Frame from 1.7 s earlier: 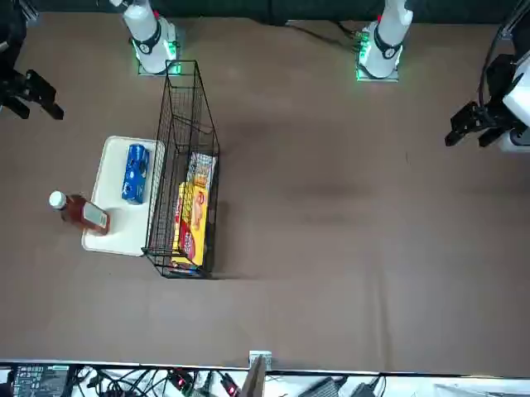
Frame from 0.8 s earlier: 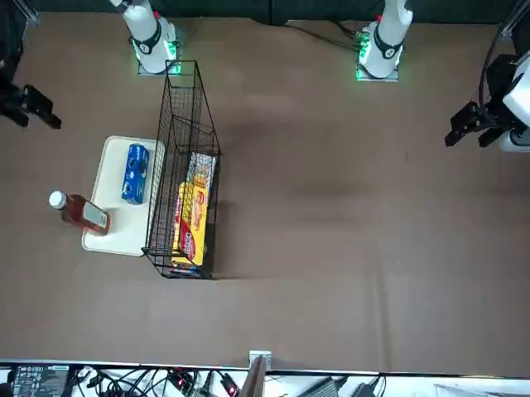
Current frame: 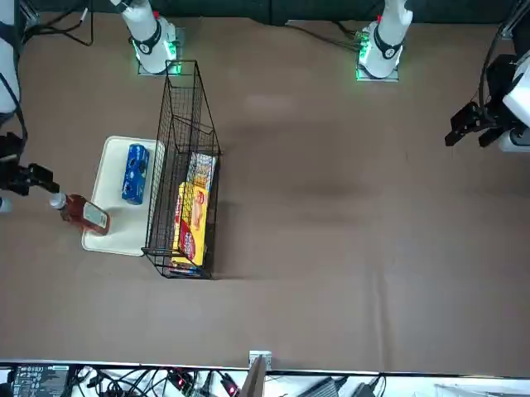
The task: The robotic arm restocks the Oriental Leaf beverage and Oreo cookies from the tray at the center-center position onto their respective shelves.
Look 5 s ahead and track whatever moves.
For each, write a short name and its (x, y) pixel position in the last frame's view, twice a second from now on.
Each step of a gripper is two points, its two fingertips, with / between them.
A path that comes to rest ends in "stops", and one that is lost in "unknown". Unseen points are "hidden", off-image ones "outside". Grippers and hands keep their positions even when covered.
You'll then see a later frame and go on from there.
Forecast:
brown tea bottle with white cap: (82, 213) (82, 213) (82, 213) (82, 213) (82, 213) (81, 212) (71, 196) (86, 168) (103, 155) (121, 152) (141, 149)
left gripper: (57, 190)/(35, 193) (63, 194)/(45, 197) (68, 198)/(55, 201) (73, 201)/(64, 205) (75, 199)/(68, 204) (75, 199)/(68, 204) (59, 181)/(51, 187) (65, 148)/(56, 156) (73, 135)/(68, 145) (91, 135)/(87, 145) (113, 134)/(110, 145)

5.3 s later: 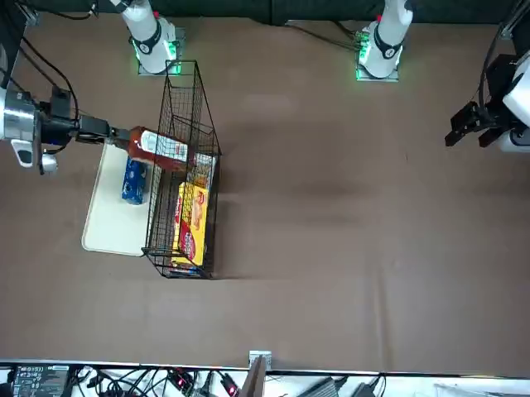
brown tea bottle with white cap: (155, 149) (164, 150) (172, 151) (178, 152) stops
left gripper: (129, 135)/(127, 145) (139, 136)/(136, 145) (148, 137)/(146, 146) (153, 138)/(149, 147) (148, 139)/(140, 147) (124, 143)/(112, 149) (100, 146)/(84, 149) (103, 164)/(84, 164) (124, 170)/(108, 169) (142, 170)/(128, 170) (143, 169)/(128, 170)

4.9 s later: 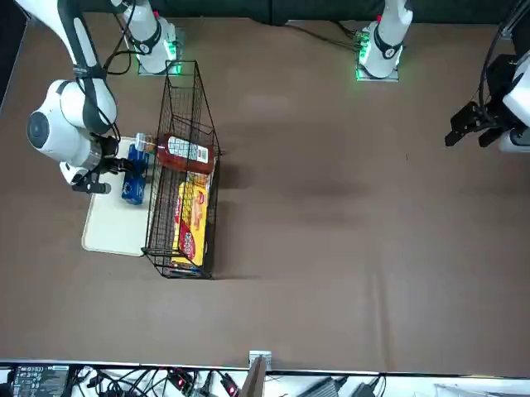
blue Oreo box: (135, 174) (135, 174) (135, 174) (133, 173) (122, 171) (83, 135) (73, 103) (98, 97) (133, 108) (157, 125) (170, 141)
left gripper: (142, 169)/(128, 170) (145, 170)/(129, 170) (147, 170)/(129, 171) (144, 171)/(128, 171) (134, 168)/(118, 168) (99, 134)/(80, 130) (92, 103)/(70, 96) (114, 98)/(93, 92) (147, 108)/(128, 103) (170, 124)/(152, 121) (179, 134)/(160, 133)

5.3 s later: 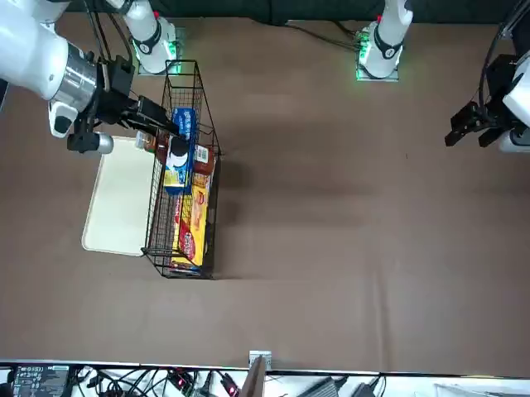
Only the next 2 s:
left gripper: (184, 138)/(164, 139) (155, 141)/(129, 141) (94, 141)/(61, 142) (88, 135)/(53, 135) (83, 119)/(48, 117)

